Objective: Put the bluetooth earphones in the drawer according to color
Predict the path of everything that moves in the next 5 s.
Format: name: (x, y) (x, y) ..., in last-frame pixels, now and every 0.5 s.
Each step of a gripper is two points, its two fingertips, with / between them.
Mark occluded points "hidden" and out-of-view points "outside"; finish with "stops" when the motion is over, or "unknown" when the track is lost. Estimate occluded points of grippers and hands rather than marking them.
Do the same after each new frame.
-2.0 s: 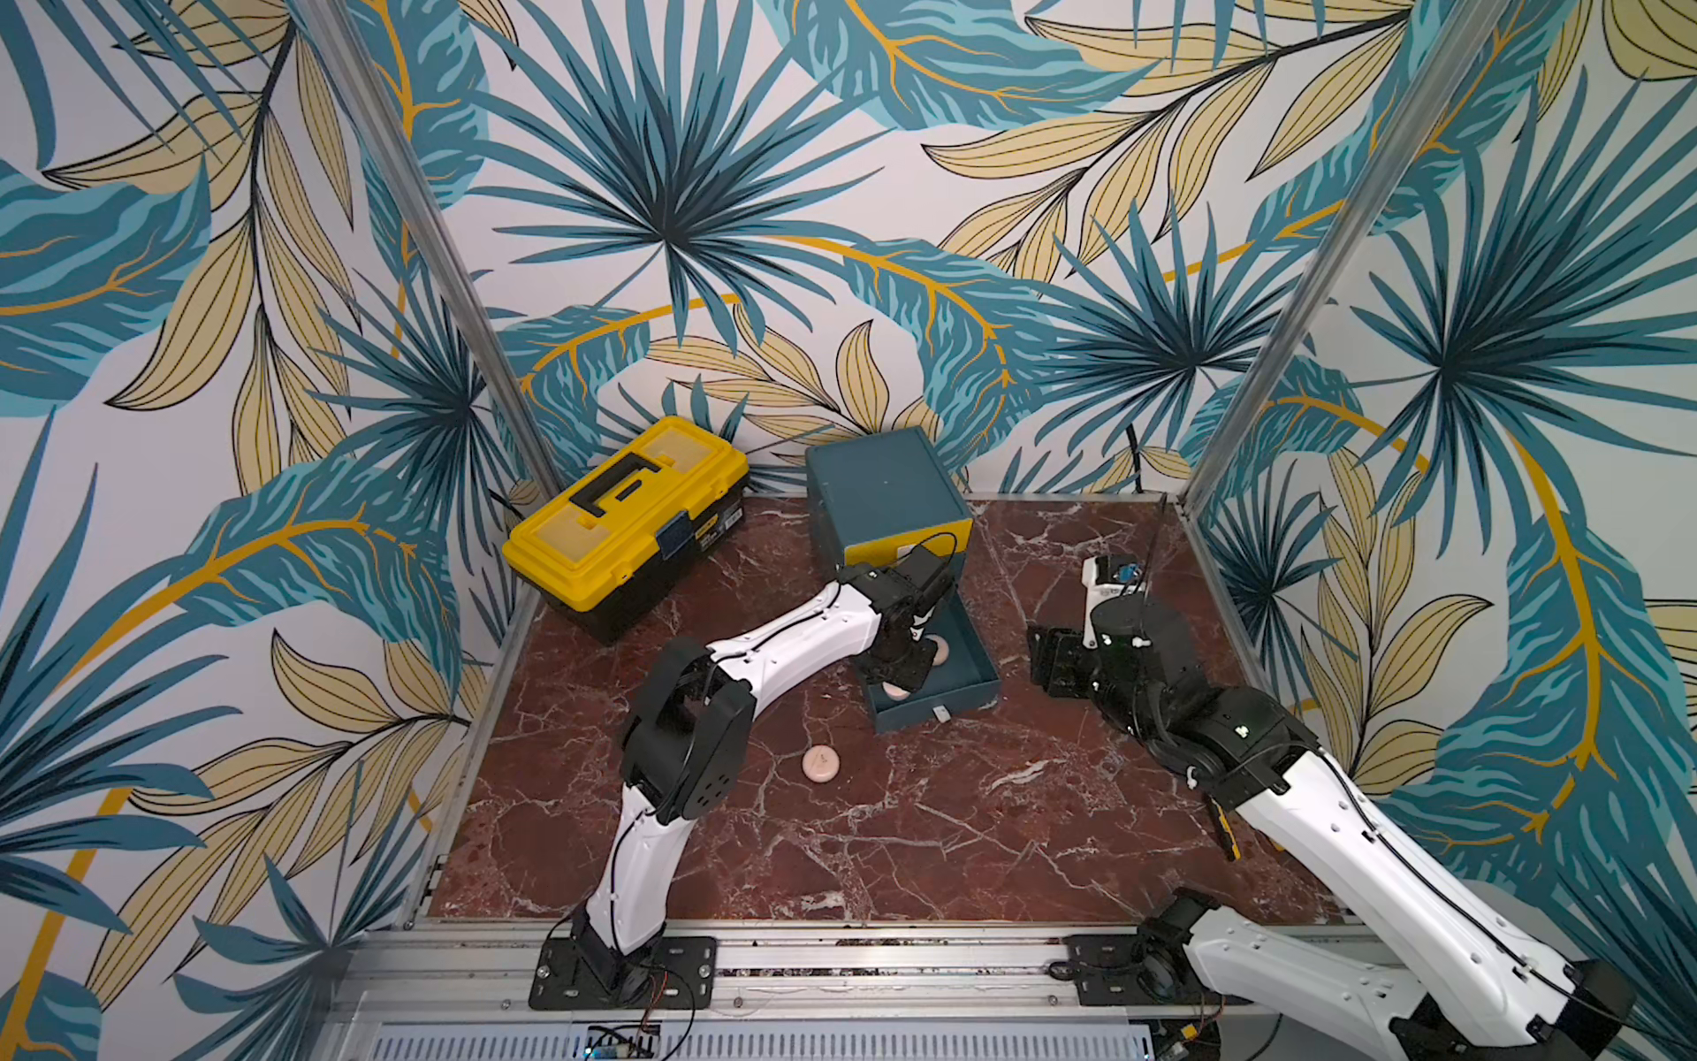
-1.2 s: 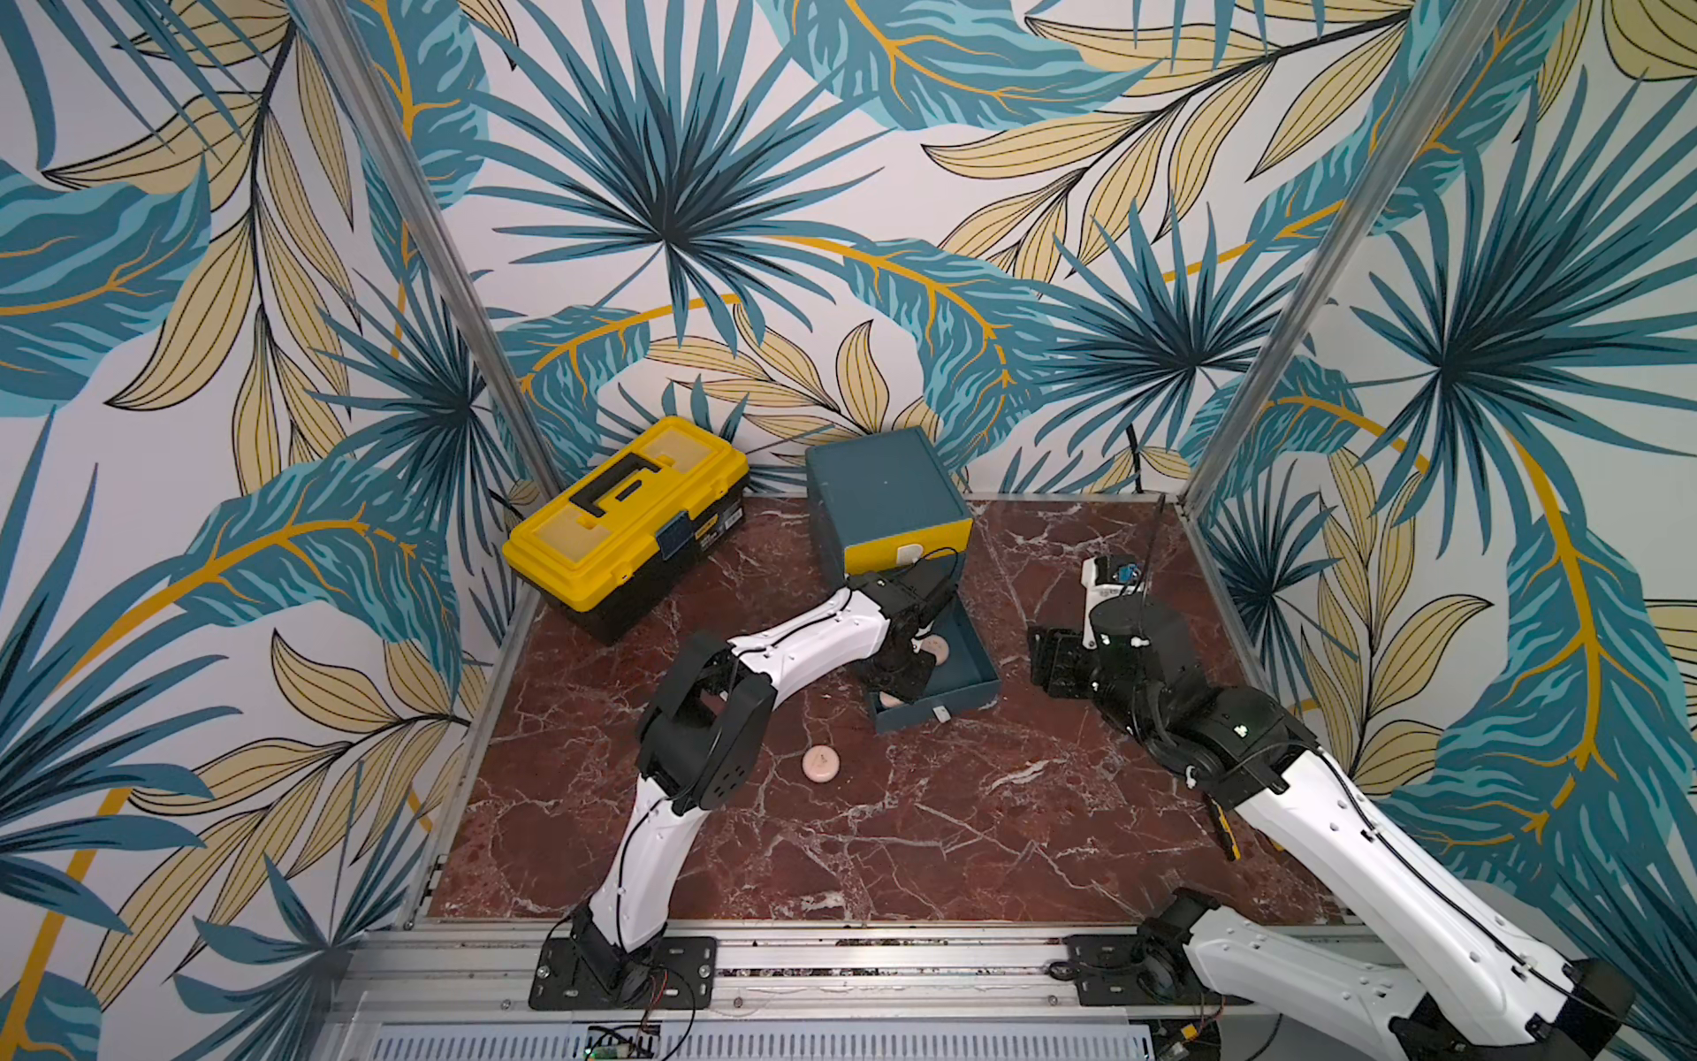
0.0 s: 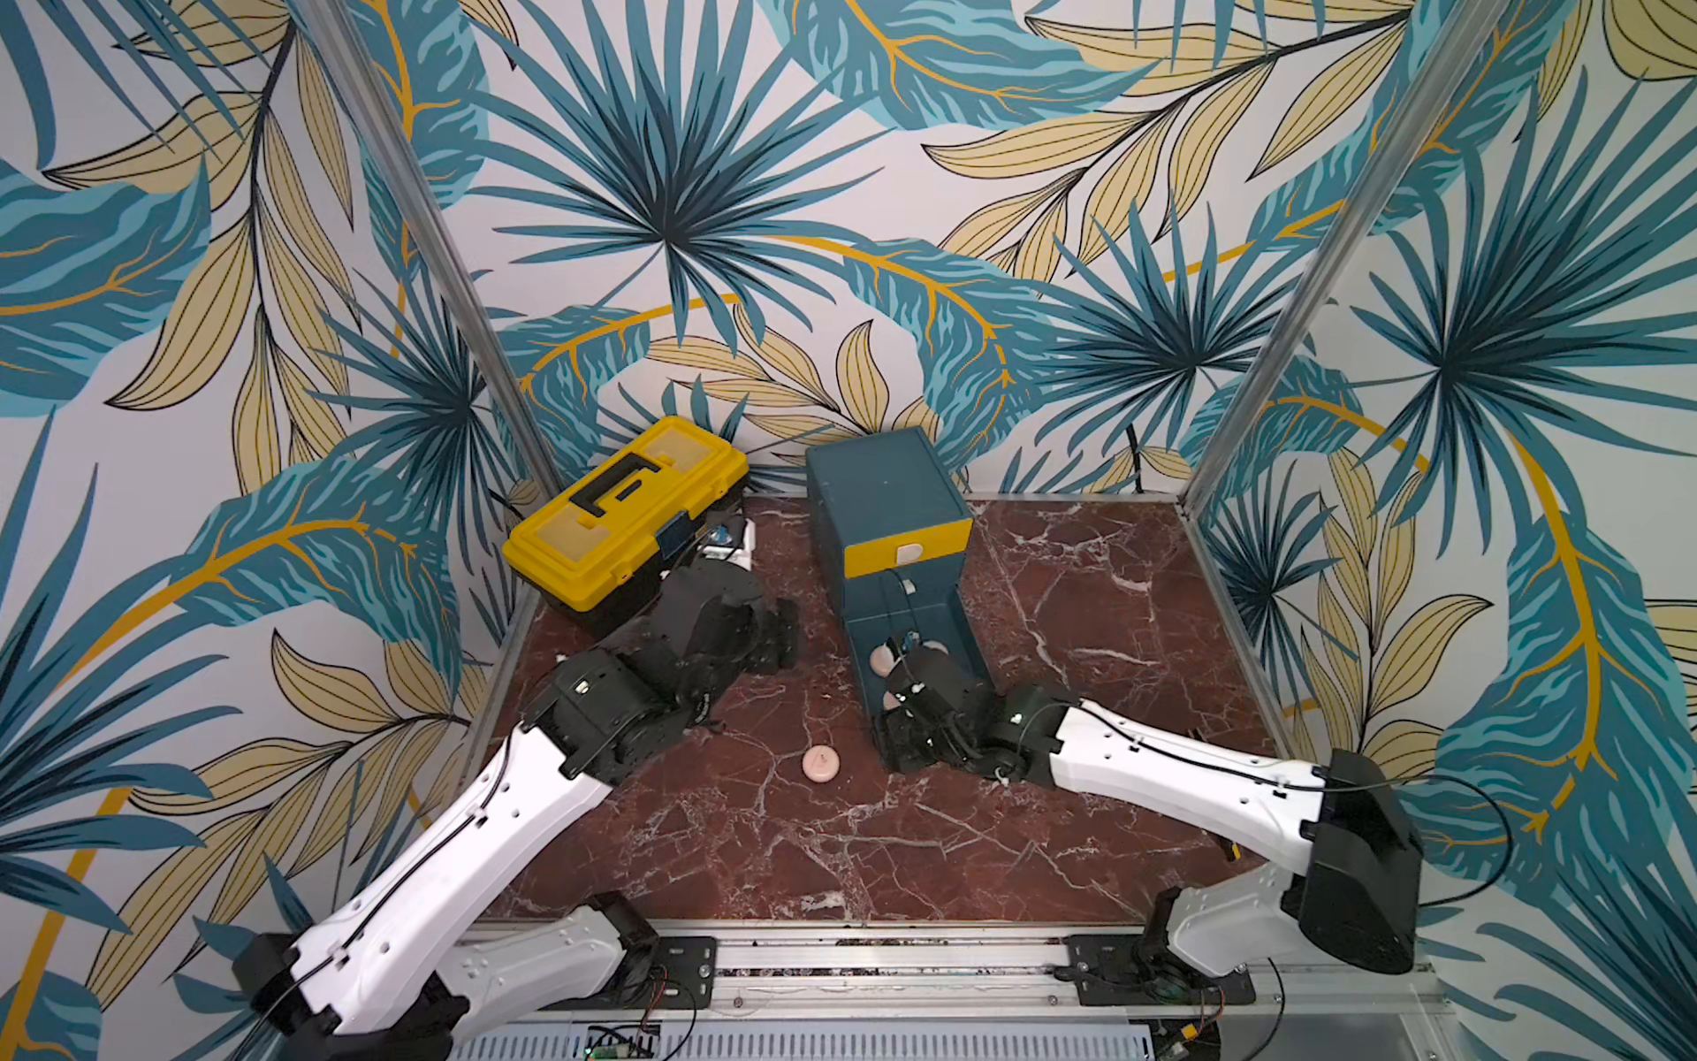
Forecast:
robot's left gripper: (721, 597)/(791, 602) (520, 677)/(603, 646) (520, 685)/(605, 654) (528, 686)/(611, 657) (533, 685)/(616, 657) (534, 685)/(617, 656) (539, 684)/(621, 657) (575, 671)/(654, 649) (595, 669)/(672, 650) stops
robot's right gripper: (872, 734)/(919, 718) (794, 754)/(844, 732) (792, 778)/(845, 753) (792, 780)/(840, 757) (803, 782)/(846, 761) (804, 778)/(841, 760) (824, 758)/(858, 741) (918, 672)/(955, 665) (940, 677)/(973, 671) stops

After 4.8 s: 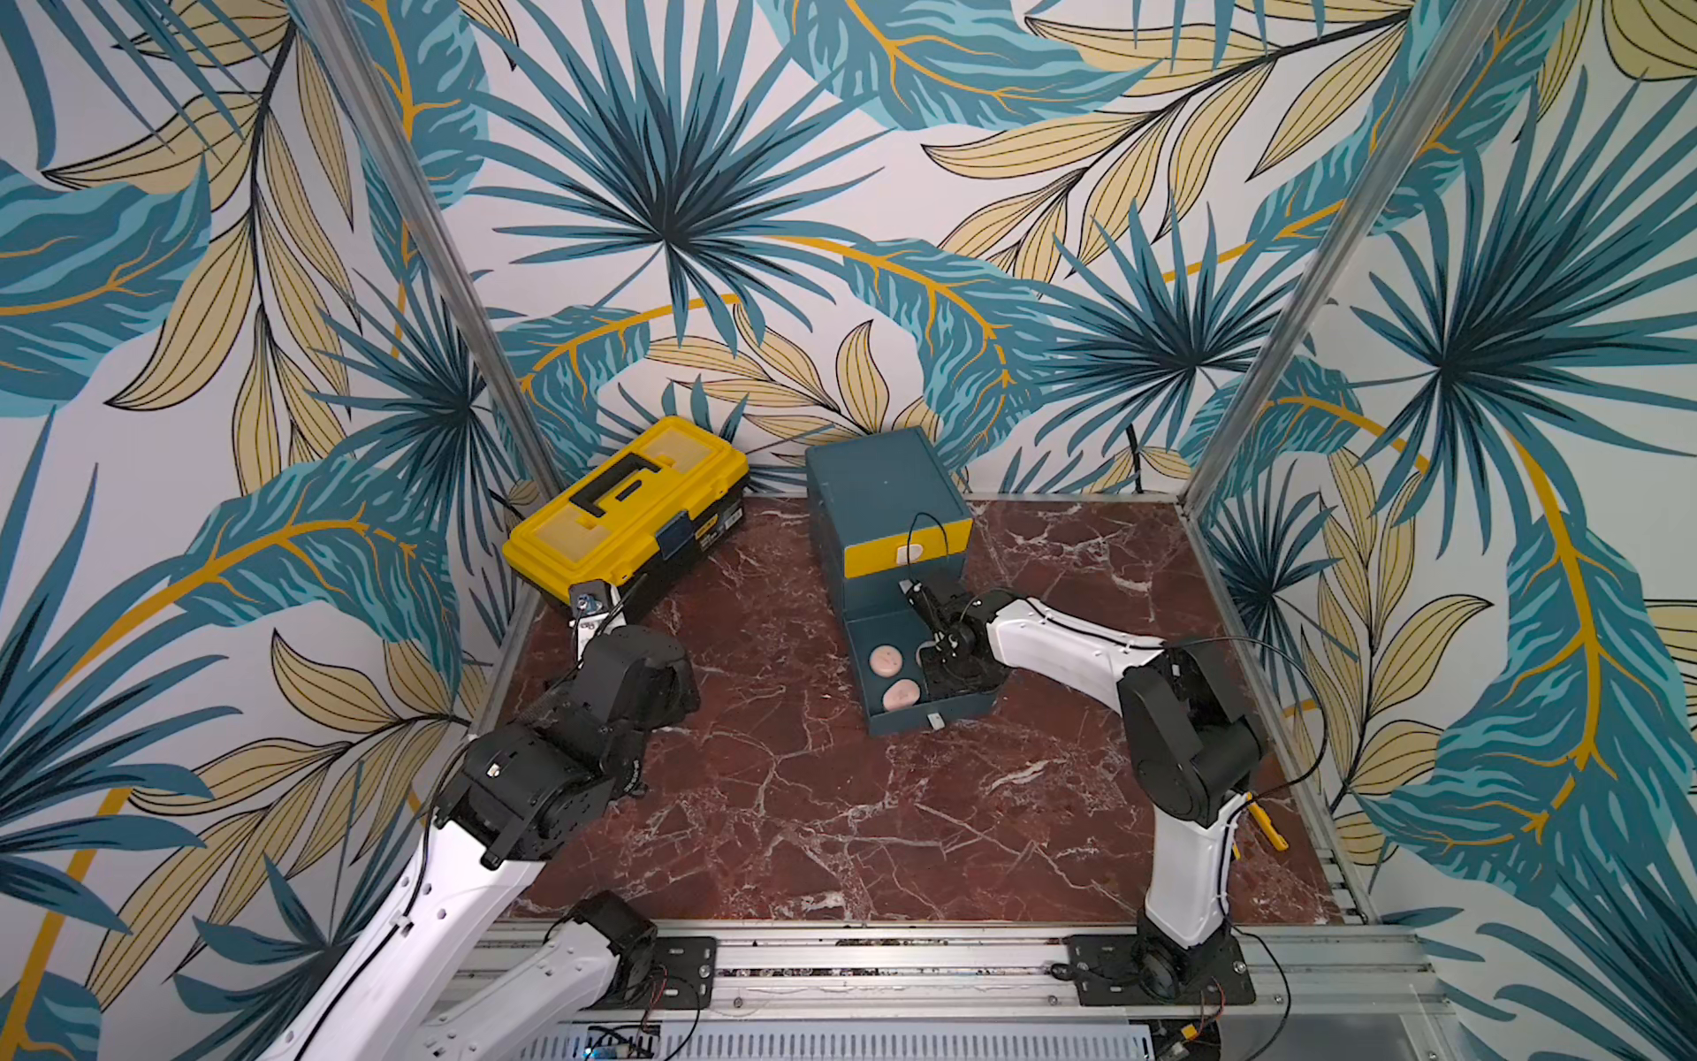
pink round earphone case: (901, 695) (901, 695) (901, 695) (901, 695) (901, 695) (899, 684) (894, 663) (886, 626) hidden hidden hidden
teal drawer: (917, 668) (917, 668) (917, 668) (917, 668) (917, 668) (915, 659) (909, 639) (899, 605) (895, 592) (892, 581) (891, 578)
pink round earphone case: (886, 660) (886, 660) (886, 660) (886, 660) (886, 660) (883, 651) (878, 631) (870, 602) hidden hidden hidden
pink round earphone case: (931, 655) (931, 655) (931, 655) (931, 655) (931, 655) (927, 645) (920, 626) (912, 597) hidden hidden hidden
robot's left gripper: (596, 671)/(673, 652) (598, 671)/(675, 653) (603, 670)/(680, 654) (776, 518)/(794, 520) (891, 495)/(892, 495) stops
robot's right gripper: (935, 687)/(967, 681) (935, 684)/(967, 679) (935, 674)/(975, 668) (1001, 655)/(1003, 655) (952, 716)/(953, 717) (925, 730)/(926, 731) (913, 678)/(916, 679) (908, 638)/(909, 639) (895, 614)/(897, 615) (893, 605)/(894, 606) (904, 618)/(908, 620)

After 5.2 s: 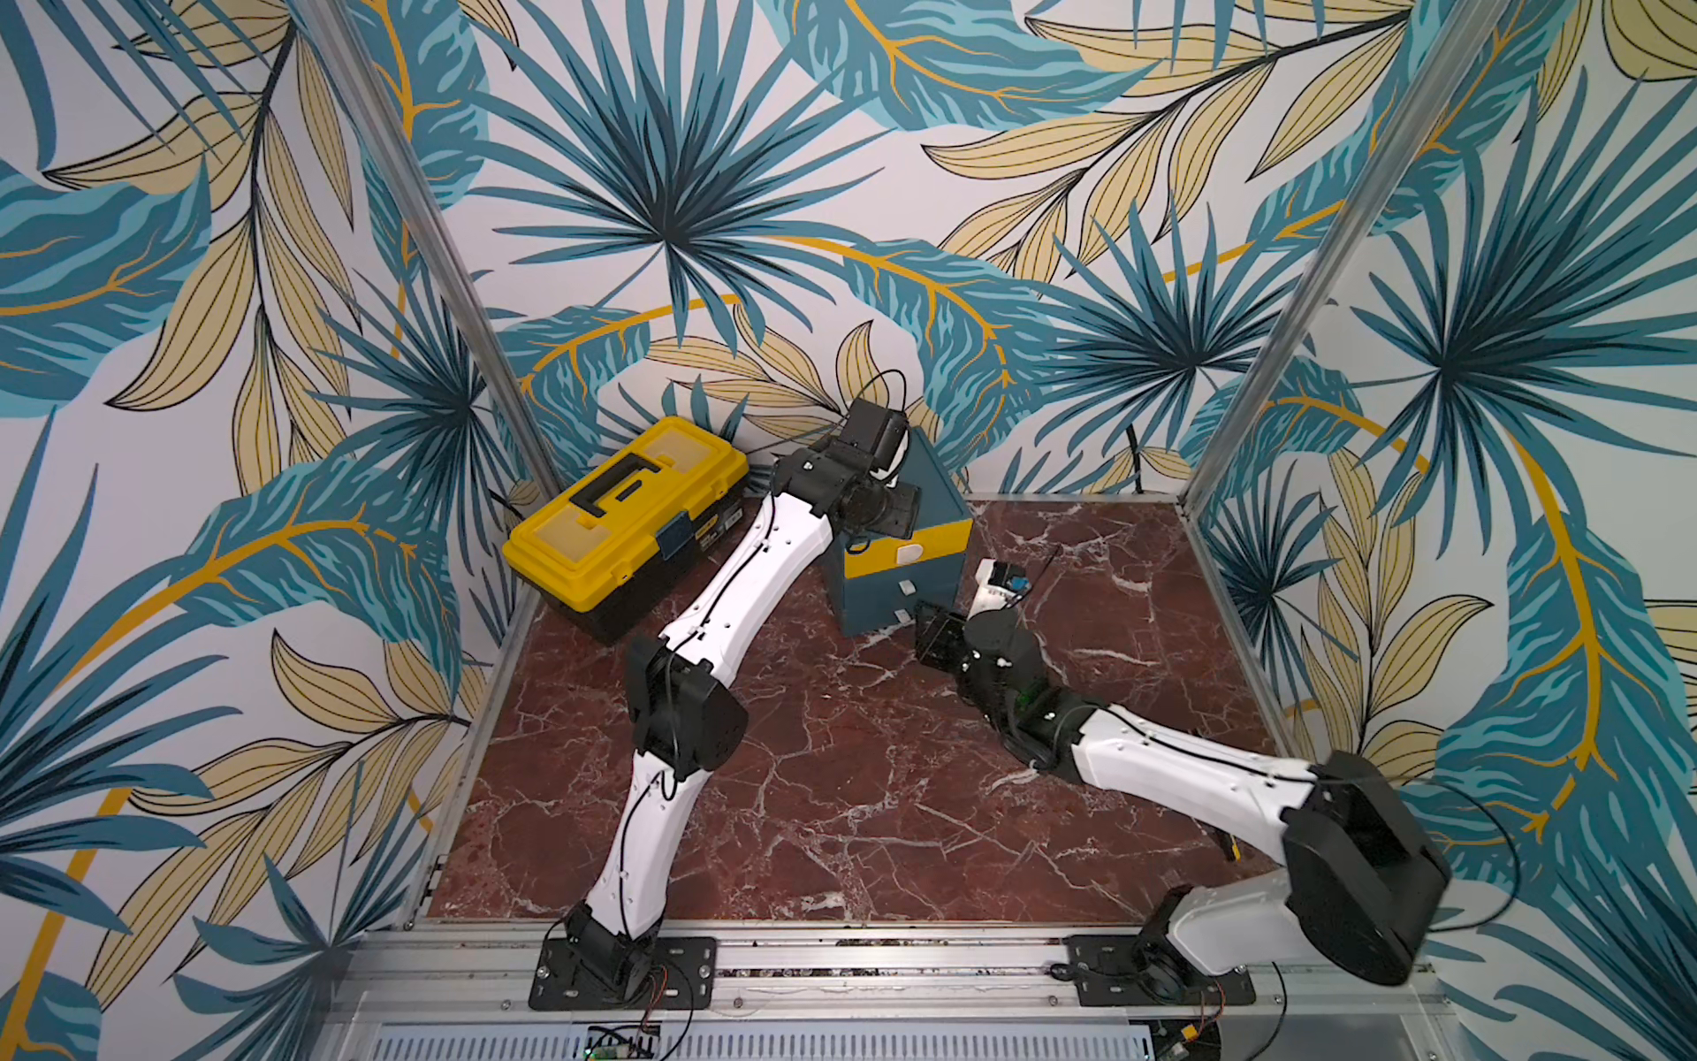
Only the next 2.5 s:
robot's left gripper: (872, 503)/(913, 512) (644, 534)/(733, 531) (588, 654)/(662, 638) (601, 648)/(670, 635) (630, 638)/(697, 636) (631, 640)/(697, 638)
robot's right gripper: (919, 602)/(937, 610) (1062, 626)/(1124, 635) (1089, 651)/(1146, 661) (1081, 629)/(1148, 641) stops

